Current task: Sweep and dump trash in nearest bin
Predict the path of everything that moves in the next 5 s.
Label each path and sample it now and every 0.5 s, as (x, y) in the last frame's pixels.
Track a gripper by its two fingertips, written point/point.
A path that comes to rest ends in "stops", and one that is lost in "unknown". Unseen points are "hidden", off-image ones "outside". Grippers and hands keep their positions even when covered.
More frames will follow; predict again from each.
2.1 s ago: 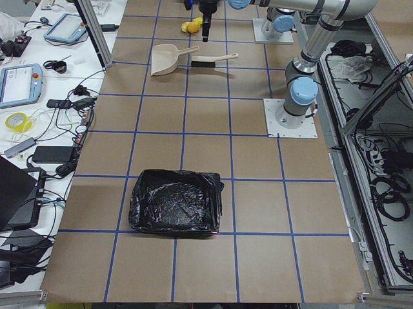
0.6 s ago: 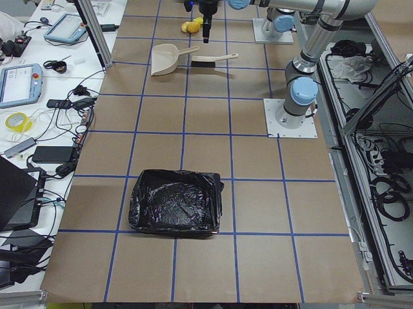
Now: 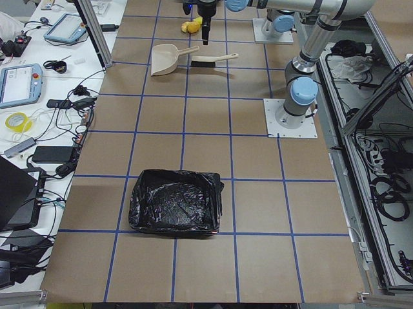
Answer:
robot's left gripper: (206, 45)/(207, 33) (208, 47)/(209, 34) (217, 45)/(217, 33) (227, 50)/(228, 40) (230, 56)/(232, 46) (231, 60)/(233, 51) (231, 62)/(233, 53) (232, 60)/(233, 57) (236, 60)/(236, 58) (237, 60)/(238, 57) (231, 58)/(231, 56)
robot's right gripper: outside outside outside outside outside (185, 30)/(186, 23) (194, 48)/(194, 40) (196, 57)/(195, 49) (197, 57)/(197, 52) (196, 54)/(196, 53) (196, 53)/(196, 52)

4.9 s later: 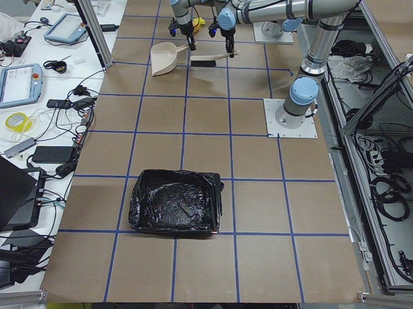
beige hand brush with black bristles: (212, 59) (211, 61) (206, 68) (199, 73) (192, 76) (187, 74) (183, 69) (181, 60) (179, 51) (180, 43) (184, 37)
beige dustpan: (168, 57) (168, 58) (168, 59) (168, 59) (169, 57) (171, 45) (172, 38) hidden hidden hidden hidden
robot's left gripper: (233, 58)/(233, 56) (231, 60)/(232, 57) (229, 65)/(229, 63) (222, 72)/(221, 69) (216, 71)/(215, 68) (212, 70)/(211, 66) (207, 68)/(206, 64) (205, 63)/(205, 60) (202, 52)/(202, 49) (201, 45)/(201, 42) (206, 35)/(206, 32)
robot's right gripper: (196, 53)/(196, 52) (196, 56)/(196, 49) (196, 55)/(195, 49) (195, 54)/(195, 50) (195, 53)/(195, 50) (195, 42)/(195, 39) (206, 8)/(203, 5) outside outside outside outside

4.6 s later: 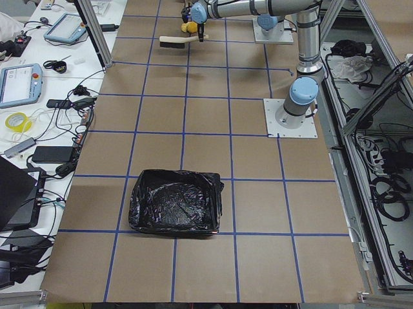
beige hand brush with black bristles: (181, 41) (185, 36) (188, 31) (191, 30) (193, 31) (194, 30) (195, 26) (201, 19) (207, 12) (208, 14) (199, 24)
yellow sponge piece: hidden hidden (199, 21) (199, 21) (199, 21) (199, 21) (200, 19) (201, 12) (202, 6) stops
round yellow-orange lump: (193, 27) (193, 27) (193, 27) (193, 27) (194, 26) (194, 25) (196, 22) (200, 15) (204, 9) stops
small yellow bread-like piece: (185, 27) (185, 27) (185, 27) (185, 27) (186, 26) (186, 25) (187, 23) (188, 17) (189, 11) stops
robot's left gripper: (202, 43)/(202, 39) (207, 34)/(207, 31) (211, 29)/(210, 26) (211, 27)/(210, 24) (211, 29)/(211, 26) (212, 30)/(212, 27) (215, 25)/(214, 22) (223, 16)/(223, 13) (227, 10)/(227, 7) (228, 13)/(227, 10) (218, 24)/(218, 21)

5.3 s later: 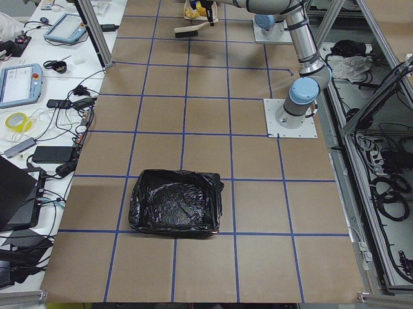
beige hand brush with black bristles: (193, 30) (193, 38) (192, 46) (197, 51) (205, 51) (212, 53) (213, 56) (213, 59) stops
robot's left gripper: (212, 27)/(212, 24) (203, 33)/(203, 31) (207, 41)/(207, 38) (221, 50)/(221, 47) (231, 48)/(231, 45) (232, 54)/(233, 51) (233, 58)/(233, 55) (234, 60)/(234, 57) stops

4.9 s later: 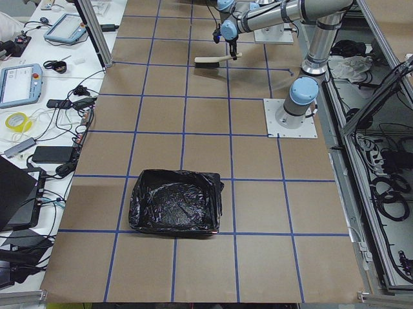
beige dustpan: hidden hidden hidden (167, 4) (167, 19) (167, 34) (167, 45) (168, 50) (169, 55) (169, 59) (169, 59)
robot's left gripper: (235, 60)/(236, 57) (236, 60)/(236, 57) (235, 60)/(235, 56) (234, 60)/(235, 56) (226, 57)/(227, 49) (210, 57)/(211, 47) (196, 60)/(197, 49) (193, 58)/(195, 46) (196, 54)/(199, 42) stops
robot's right gripper: outside outside outside outside (194, 1)/outside (191, 18)/(191, 16) (197, 44)/(197, 41) (199, 50)/(199, 47) (196, 52)/(196, 49) stops

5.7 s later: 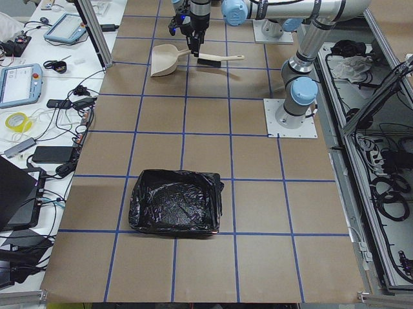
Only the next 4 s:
robot's right gripper: (195, 55)/(195, 52) (193, 54)/(193, 47) (193, 35)/(194, 26) outside outside outside outside stops

